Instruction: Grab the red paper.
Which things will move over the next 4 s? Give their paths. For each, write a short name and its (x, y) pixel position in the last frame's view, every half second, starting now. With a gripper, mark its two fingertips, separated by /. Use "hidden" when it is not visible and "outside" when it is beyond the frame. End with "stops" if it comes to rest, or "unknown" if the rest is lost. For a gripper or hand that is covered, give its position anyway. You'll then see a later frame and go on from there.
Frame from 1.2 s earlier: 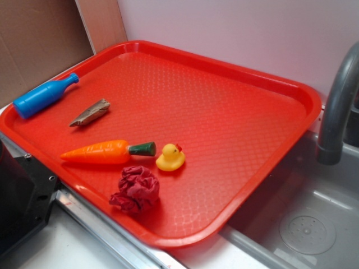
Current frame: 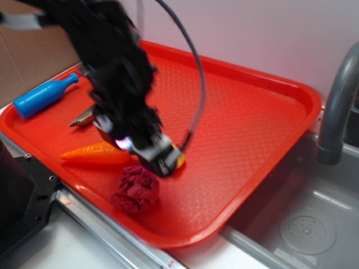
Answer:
crumpled red paper: (136, 189) (136, 194) (136, 198) (128, 200) (135, 192) (148, 188) (153, 193) (171, 194) (182, 189)
yellow rubber duck: (171, 158) (171, 158) (171, 158) (171, 158) (171, 158) (171, 158) (173, 157) (180, 155) (190, 151)
black robot gripper: (163, 174)/(110, 141) (162, 199)/(116, 157) (167, 215)/(127, 166) (165, 213)/(130, 166) (145, 194)/(109, 147) (126, 198)/(93, 147) (137, 223)/(113, 171) (176, 231)/(159, 180) (186, 224)/(167, 178)

